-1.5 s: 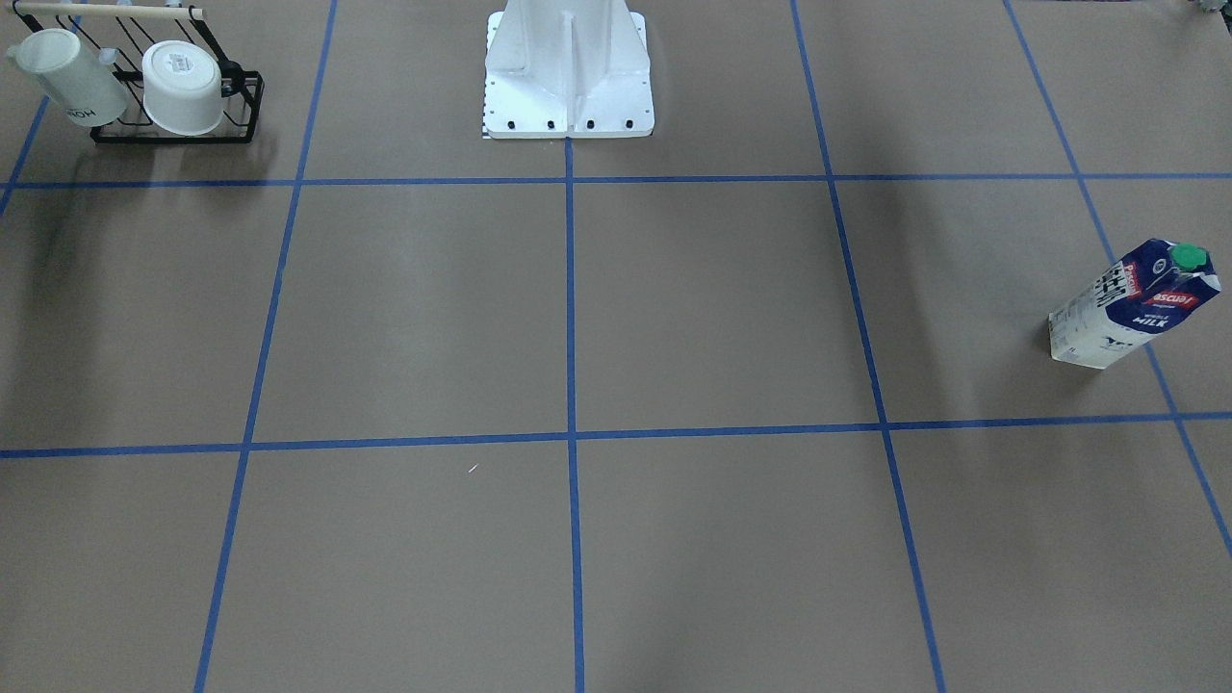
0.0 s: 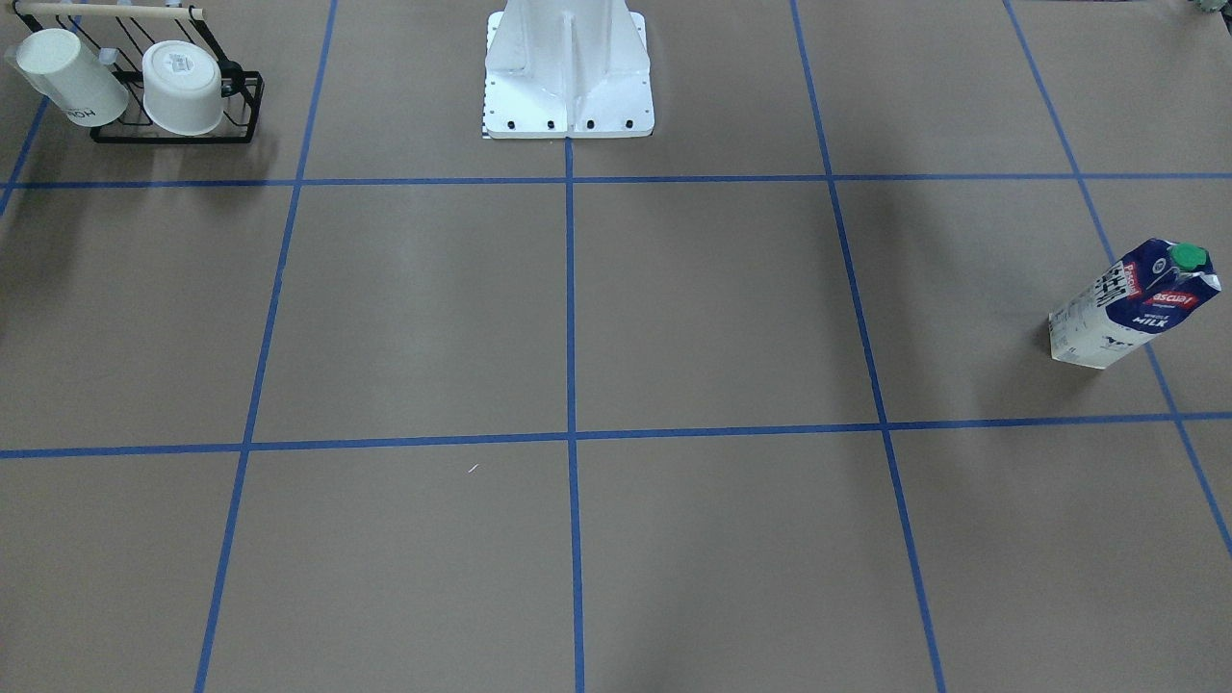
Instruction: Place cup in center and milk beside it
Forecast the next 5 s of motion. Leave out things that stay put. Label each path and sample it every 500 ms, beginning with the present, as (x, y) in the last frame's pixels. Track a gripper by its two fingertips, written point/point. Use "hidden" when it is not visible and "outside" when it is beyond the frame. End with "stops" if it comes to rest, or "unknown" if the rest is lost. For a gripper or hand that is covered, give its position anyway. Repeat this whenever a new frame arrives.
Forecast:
white mug: hidden hidden hidden hidden hidden (121, 430) (401, 393) (504, 334) (557, 303) stops
robot's right gripper: outside outside outside outside outside (152, 408)/(148, 409) (450, 358)/(447, 359) (574, 298)/(571, 298) (595, 289)/(590, 288) (619, 294)/(572, 291) (551, 358)/(466, 359)

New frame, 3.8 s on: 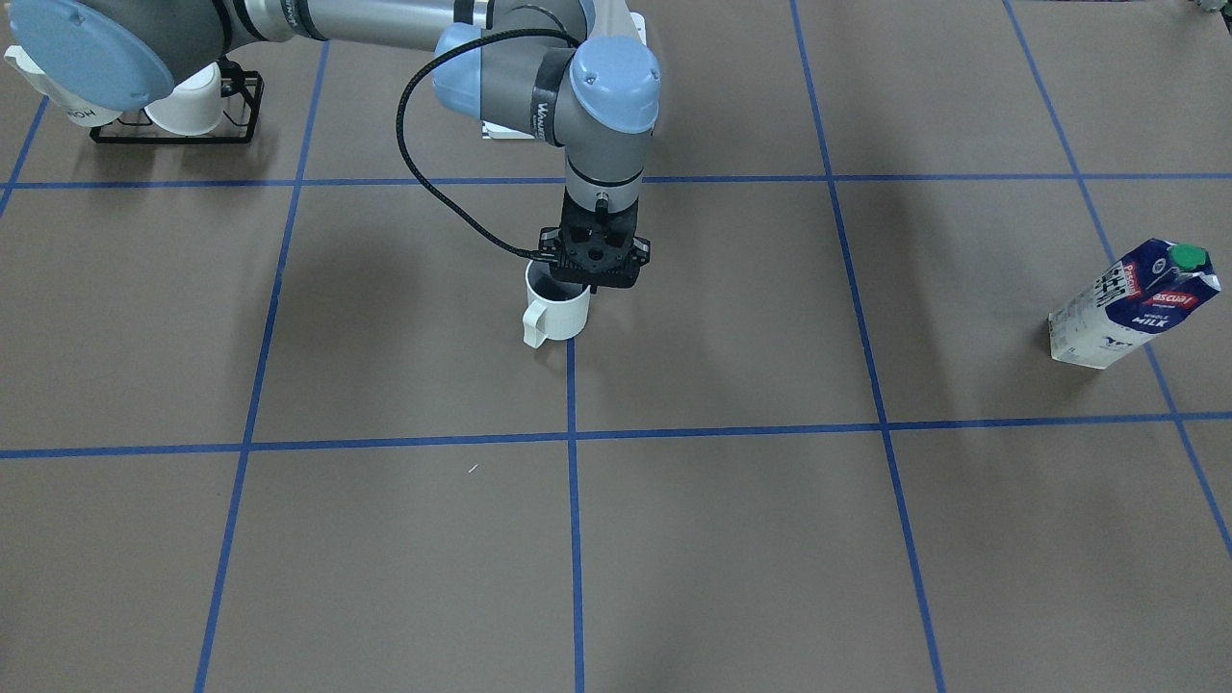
robot's left gripper: outside outside outside outside outside outside outside (1230, 297)/(1157, 277) (1206, 288)/(1135, 270) (1185, 291)/(1131, 278) (1173, 291)/(1138, 282)
robot's right gripper: (591, 291)/(588, 290) (606, 288)/(587, 287) (614, 313)/(539, 310) (400, 426)/(303, 435) (1, 467)/outside outside outside outside stops

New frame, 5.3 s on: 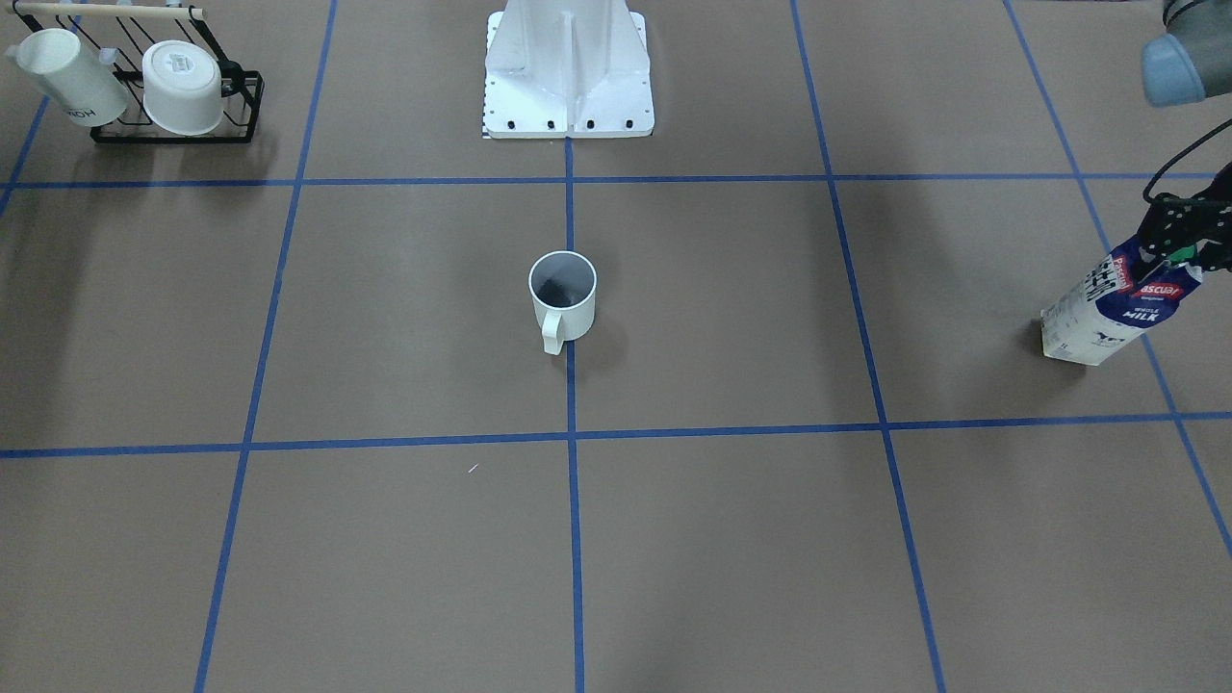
blue and white milk carton: (1120, 300) (1095, 293) (959, 289) (752, 287) (661, 280) (639, 274) stops
robot's left gripper: (1171, 286)/(1135, 276) (1148, 273)/(1114, 265) (981, 298)/(948, 294) (756, 276)/(721, 277) (675, 256)/(640, 257) (661, 251)/(627, 251) (659, 256)/(625, 256) (671, 252)/(614, 251) (732, 248)/(653, 248) (988, 280)/(898, 270) outside/(1157, 298)

